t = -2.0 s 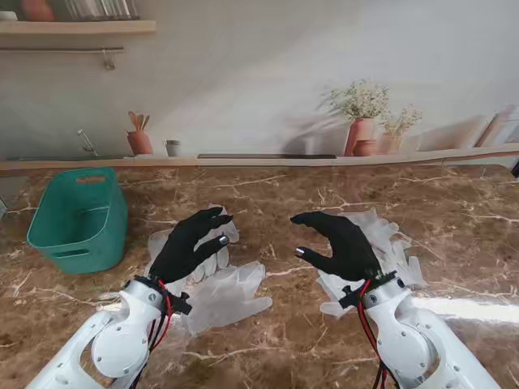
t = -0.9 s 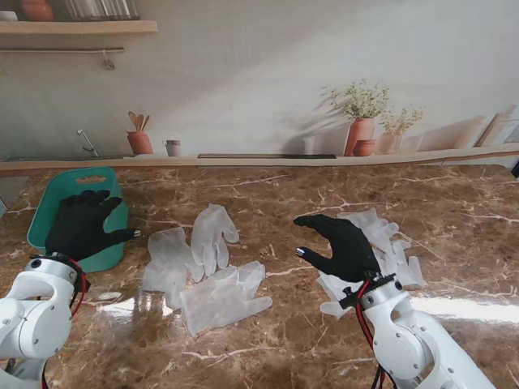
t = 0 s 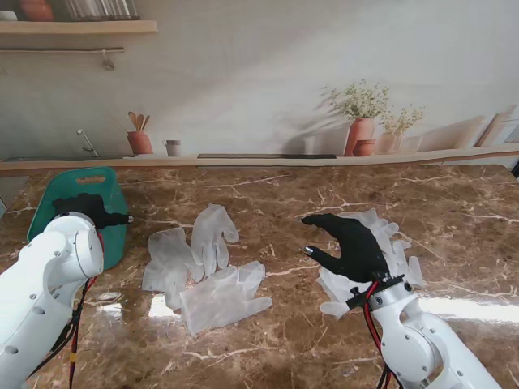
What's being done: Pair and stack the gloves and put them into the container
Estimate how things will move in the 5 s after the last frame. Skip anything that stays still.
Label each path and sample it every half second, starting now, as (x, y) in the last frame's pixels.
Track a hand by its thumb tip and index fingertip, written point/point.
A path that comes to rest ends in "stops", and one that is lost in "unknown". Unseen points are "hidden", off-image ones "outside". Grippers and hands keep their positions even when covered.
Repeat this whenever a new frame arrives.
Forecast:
green plastic basket: (79, 220) (79, 216) (97, 194) (134, 172) (181, 165) (237, 168) (274, 173) (284, 182) (288, 186) stops
left robot hand: (132, 219)/(101, 198) (119, 233)/(106, 210) (101, 232)/(99, 208) (127, 212)/(131, 189) (167, 202)/(174, 180) (219, 198)/(227, 178) (253, 198)/(262, 179) (262, 203)/(271, 185) (267, 206)/(275, 188) (275, 205)/(278, 188) (289, 194)/(286, 171)
right robot hand: (305, 250)/(302, 220) (307, 250)/(303, 222) (306, 252)/(301, 224) (306, 252)/(301, 224) (311, 252)/(306, 224) (317, 251)/(314, 223) (322, 251)/(319, 223) (324, 251)/(321, 224) stops

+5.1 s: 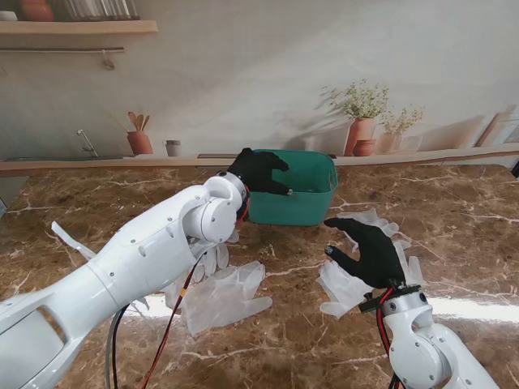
translucent white glove: (393, 268) (393, 268) (393, 268) (393, 268) (393, 268) (393, 268) (387, 270) (377, 274) (379, 272) (393, 269) (392, 270)
translucent white glove: (345, 287) (345, 287) (345, 287) (345, 287) (345, 287) (345, 287) (342, 288) (336, 290) (346, 285) (366, 277) (366, 277)
left robot hand: (291, 192)/(288, 168) (266, 204)/(259, 172) (252, 234)/(247, 200) (237, 265)/(235, 230) (227, 284)/(228, 247) (225, 279)/(225, 243) (223, 276)/(223, 241) (221, 273)/(221, 239) stops
right robot hand: (326, 250)/(324, 222) (315, 251)/(313, 224) (322, 260)/(324, 237) (330, 270)/(335, 250) (355, 287)/(366, 264) (362, 296)/(389, 265) (358, 291)/(381, 265) (353, 290)/(361, 267) (363, 273)/(368, 253) (378, 260)/(384, 242) (375, 257)/(384, 244)

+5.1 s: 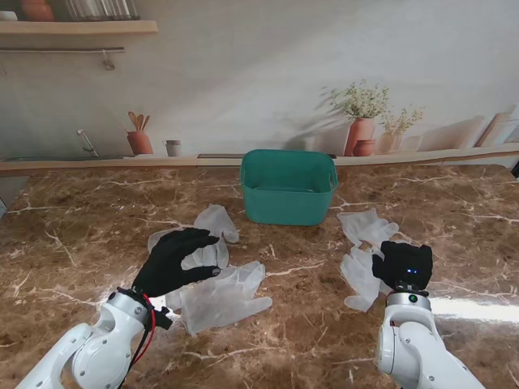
translucent white glove: (392, 271) (392, 264) (378, 250) (331, 231) (316, 224) (302, 219) (290, 219) (289, 222) (288, 232) (263, 264) (260, 274)
left robot hand: (219, 271)/(218, 238) (217, 269)/(217, 238) (217, 266)/(218, 235) (219, 262)/(222, 232) (234, 273)/(237, 250) (248, 278)/(249, 256) (260, 273)/(257, 240) (266, 265)/(261, 235) (263, 254)/(261, 234) (256, 247)/(258, 235) (259, 246)/(262, 236)
right robot hand: (375, 257)/(384, 244) (383, 242)/(391, 234) (374, 227)/(381, 214) (330, 207)/(334, 196) (308, 199)/(314, 187) (290, 192)/(297, 179) (279, 189)/(286, 176) (276, 192)/(283, 180) (282, 203)/(289, 192) (295, 241)/(307, 207) (269, 282)/(287, 222)

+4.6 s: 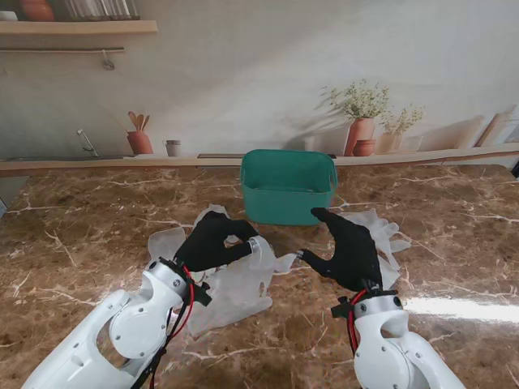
translucent white glove: (255, 274) (261, 274) (273, 270) (273, 280) (275, 302) (276, 309) (283, 295) (294, 280) stops
left robot hand: (255, 246)/(258, 235) (260, 246)/(263, 236) (256, 254)/(256, 240) (256, 259)/(254, 244) (257, 277)/(258, 263) (266, 274)/(268, 263) (278, 255)/(279, 245) (285, 242)/(286, 232) (276, 241)/(282, 228) (252, 257)/(261, 246) (193, 307)/(208, 297)
right robot hand: (298, 253)/(312, 211) (259, 291)/(279, 225) (272, 265)/(280, 237) (277, 263)/(287, 250) (282, 286)/(295, 270) (290, 284)/(302, 270) (300, 263)/(310, 252) (309, 247)/(317, 237) (313, 244)/(322, 228) (314, 246)/(321, 225) (307, 254)/(313, 231)

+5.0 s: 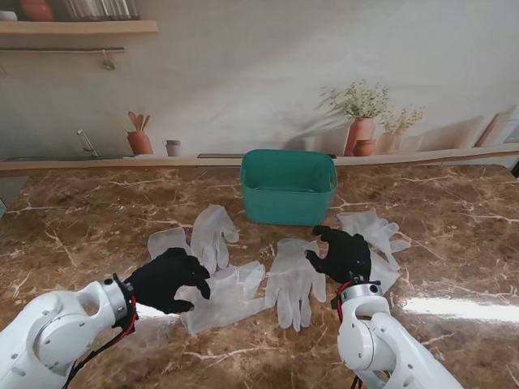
translucent white glove: (225, 297) (225, 297) (226, 297) (231, 289) (234, 283) (237, 281) (238, 273) (245, 260) (257, 257) (265, 260) (272, 263)
left robot hand: (193, 307)/(208, 297) (176, 331)/(202, 314) (190, 327)/(205, 314) (209, 304)/(215, 293) (225, 281)/(225, 271) (234, 265)/(234, 254) (238, 251)/(236, 241) (246, 234)/(243, 227) (255, 231)/(252, 225) (257, 235)/(253, 229) (254, 243)/(251, 233)
right robot hand: (307, 254)/(313, 231) (298, 257)/(304, 234) (296, 256)/(302, 233) (279, 275)/(283, 245) (262, 292)/(264, 254) (253, 293)/(255, 249) (257, 285)/(266, 253) (253, 297)/(265, 254) (245, 296)/(262, 240) (257, 280)/(268, 235) (276, 272)/(273, 240)

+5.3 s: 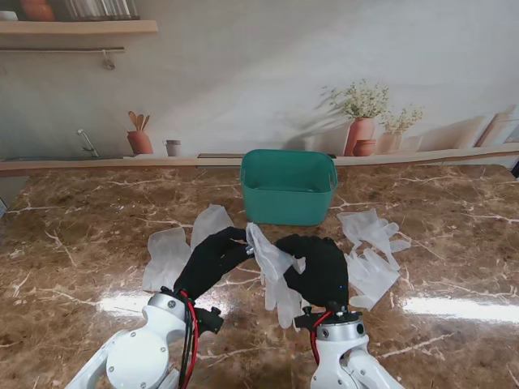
translucent white glove: (277, 266) (279, 271) (274, 280) (275, 287) (278, 298) (283, 307) (289, 294) (294, 284) stops
left robot hand: (252, 250)/(250, 235) (235, 261)/(247, 240) (247, 266)/(262, 243) (251, 268)/(258, 257) (256, 278)/(260, 268) (266, 279)/(266, 269) (278, 259)/(275, 248) (282, 252)/(279, 241) (273, 252)/(271, 240) (256, 250)/(255, 236) (238, 248)/(239, 231)
right robot hand: (286, 271)/(275, 245) (295, 269)/(283, 243) (290, 278)/(274, 253) (290, 279)/(280, 261) (296, 289)/(295, 274) (300, 291)/(301, 277) (303, 270)/(307, 256) (307, 257)/(311, 244) (303, 256)/(307, 241) (293, 255)/(295, 235) (284, 253)/(284, 230)

